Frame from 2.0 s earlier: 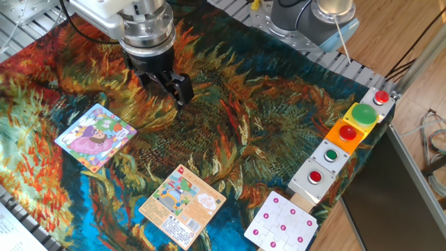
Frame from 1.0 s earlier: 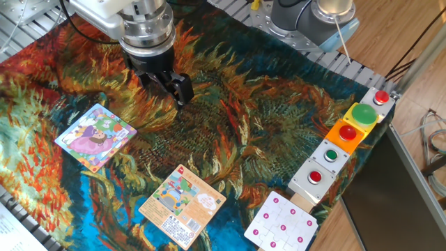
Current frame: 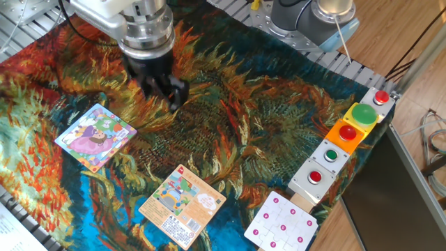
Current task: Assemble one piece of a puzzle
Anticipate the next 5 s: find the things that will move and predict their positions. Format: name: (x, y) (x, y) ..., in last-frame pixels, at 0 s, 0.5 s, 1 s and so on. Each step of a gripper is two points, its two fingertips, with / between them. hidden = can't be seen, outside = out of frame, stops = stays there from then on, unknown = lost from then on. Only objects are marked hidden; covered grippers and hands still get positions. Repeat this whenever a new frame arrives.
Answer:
gripper: (160, 104)/(159, 104) (152, 126)/(151, 126) (155, 132)/(154, 131) (161, 123)/(161, 123) (168, 122)/(167, 122) (167, 124)/(166, 124) (167, 120)/(166, 120) (166, 118)/(165, 118) (165, 123)/(165, 123) (167, 130)/(166, 130) (171, 143)/(171, 143)

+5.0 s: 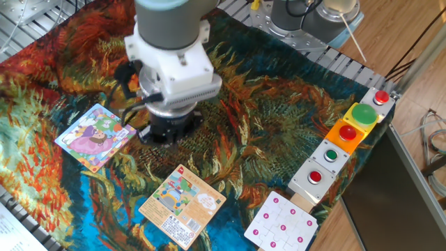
gripper: (181, 142)/(161, 149) (183, 154)/(164, 163) (185, 158)/(167, 168) (182, 161)/(162, 175) (179, 165)/(160, 179) (180, 174)/(161, 190) (182, 178)/(163, 195) (187, 178)/(169, 195) (189, 178)/(171, 195) (185, 177)/(168, 193) (189, 177)/(171, 193)

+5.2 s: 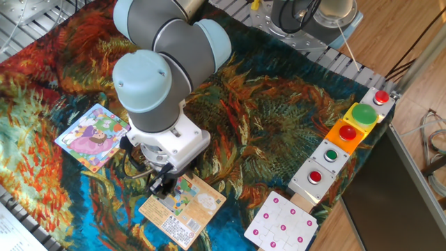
green puzzle piece: (184, 185) (184, 185) (184, 185) (184, 185) (184, 185) (184, 185) (184, 185) (183, 185) (181, 184) (180, 182) (176, 179)
gripper: (189, 177)/(173, 193) (189, 176)/(173, 192) (189, 175)/(174, 191) (190, 176)/(175, 191) (189, 177)/(175, 192) (189, 179)/(176, 193) (188, 181)/(177, 192) (184, 185)/(180, 189) (179, 185)/(179, 185) (179, 184)/(179, 184) (177, 181)/(176, 181)

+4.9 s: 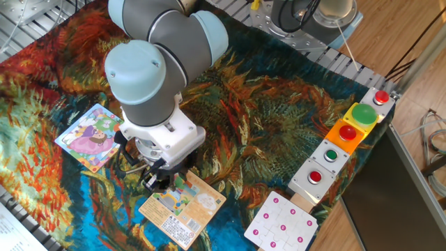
green puzzle piece: (178, 181) (167, 169) (154, 158) (141, 150) (129, 140) (117, 130) (114, 126) (105, 121) (96, 116) stops
gripper: (178, 182)/(177, 183) (161, 164)/(161, 164) (153, 158)/(152, 158) (134, 146)/(134, 146) (128, 141)/(128, 141) (117, 131)/(116, 131) (114, 128)/(113, 128) (104, 123)/(103, 123) (95, 115)/(95, 116) stops

